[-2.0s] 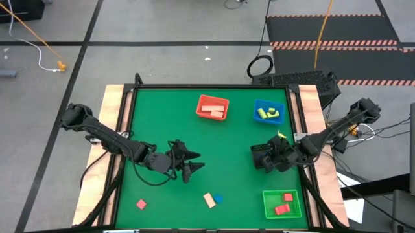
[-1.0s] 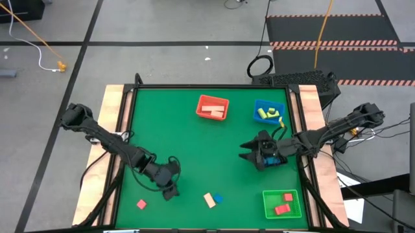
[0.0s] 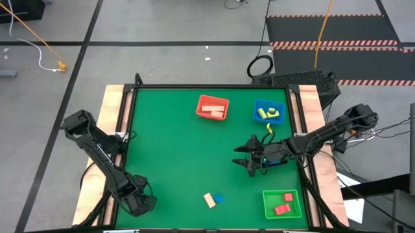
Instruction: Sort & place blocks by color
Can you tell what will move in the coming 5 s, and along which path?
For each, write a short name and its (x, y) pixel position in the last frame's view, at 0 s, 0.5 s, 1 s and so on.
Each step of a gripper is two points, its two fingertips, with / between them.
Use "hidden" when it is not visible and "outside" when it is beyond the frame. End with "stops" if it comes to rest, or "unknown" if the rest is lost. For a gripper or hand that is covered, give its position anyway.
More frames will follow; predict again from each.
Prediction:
robot's left gripper: (134, 203)/(142, 205) (138, 203)/(144, 205) (145, 192)/(153, 196) (140, 203)/(145, 205) (149, 201)/(151, 202) (192, 184)/(193, 185) (217, 168)/(217, 170) (218, 161)/(218, 163) stops
robot's right gripper: (232, 160)/(234, 150) (231, 160)/(233, 150) (231, 160)/(233, 150) (231, 159)/(233, 150) (231, 159)/(233, 150) (230, 162)/(231, 151) (224, 171)/(224, 158) (216, 167)/(217, 154) (211, 168)/(211, 156) (211, 164)/(210, 156) (211, 164)/(210, 156)

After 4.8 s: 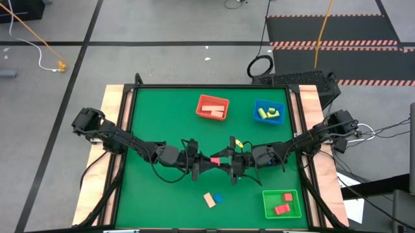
red cube block: (215, 161) (215, 161) (218, 160) (228, 157) hidden hidden hidden hidden hidden (271, 199) (271, 199)
robot's left gripper: (217, 163)/(218, 165) (217, 163)/(217, 165) (217, 162)/(218, 165) (214, 160)/(217, 166) (211, 159)/(214, 166) (206, 165)/(208, 175) (204, 179)/(204, 191) (206, 193)/(200, 204) (209, 190)/(202, 200) (212, 195)/(204, 204) (209, 196)/(206, 201)
robot's right gripper: (211, 164)/(210, 156) (211, 164)/(210, 156) (212, 161)/(212, 155) (230, 161)/(230, 156) (270, 199)/(272, 196) (276, 203)/(281, 198) (268, 208)/(273, 201) (254, 199)/(255, 189) (253, 195)/(254, 185) stops

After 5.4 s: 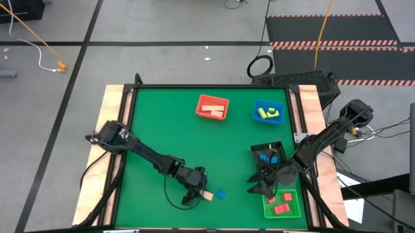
tan rectangular block: (206, 195) (212, 185) (218, 176) (219, 170) (219, 171) (222, 158) (223, 130) (220, 111) (217, 108) stops
robot's left gripper: (205, 193)/(203, 198) (214, 174)/(213, 180) (218, 174)/(217, 179) (218, 169)/(218, 173) (218, 169)/(218, 174) (218, 163)/(219, 172) (206, 160)/(209, 171) (210, 168)/(210, 181) (212, 169)/(211, 182) (211, 171)/(209, 184) (217, 177)/(212, 191)
robot's right gripper: (248, 191)/(248, 183) (236, 170)/(236, 156) (232, 176)/(230, 161) (219, 177)/(216, 163) (217, 174)/(216, 170) (218, 165)/(217, 163) (221, 132)/(221, 130) (217, 110)/(218, 109) (212, 107)/(214, 106) (211, 112)/(216, 105) (223, 155)/(225, 144)

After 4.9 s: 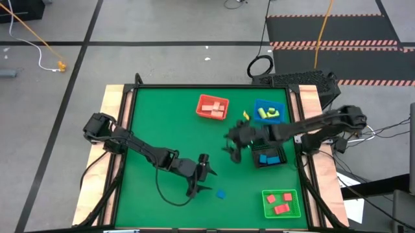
blue cube block: (221, 194) (221, 194) (221, 194) (221, 192) (223, 184) (225, 175) (230, 164) (231, 156) (231, 155) (235, 152) (244, 148)
robot's left gripper: (216, 175)/(212, 189) (220, 185)/(215, 199) (222, 186)/(217, 199) (223, 189)/(222, 197) (226, 184)/(226, 190) (228, 171)/(228, 178) (231, 161)/(232, 168) (233, 152)/(234, 158) (233, 151)/(234, 157) (228, 145)/(233, 160) (222, 155)/(227, 172)
robot's right gripper: (220, 147)/(223, 136) (228, 175)/(230, 163) (230, 180)/(232, 168) (231, 179)/(233, 168) (236, 175)/(241, 168) (231, 176)/(232, 171) (228, 166)/(227, 160) (226, 162)/(227, 156) (225, 156)/(226, 155) (226, 156)/(227, 154) (240, 149)/(240, 147)

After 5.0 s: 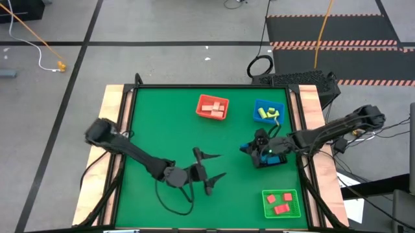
blue cube block: (244, 148) (253, 147) (255, 154) (260, 157) stops
robot's left gripper: (222, 155)/(227, 172) (192, 140)/(197, 154) (167, 131)/(172, 141) (155, 125)/(159, 133) (148, 125)/(151, 130) (158, 134)/(160, 139) (164, 141)/(165, 146) stops
robot's right gripper: (240, 149)/(240, 147) (248, 150)/(249, 147) (251, 157)/(251, 154) (259, 160)/(259, 157) (258, 164)/(258, 161) (258, 164)/(257, 159) (256, 158)/(256, 150) (255, 152)/(255, 144) stops

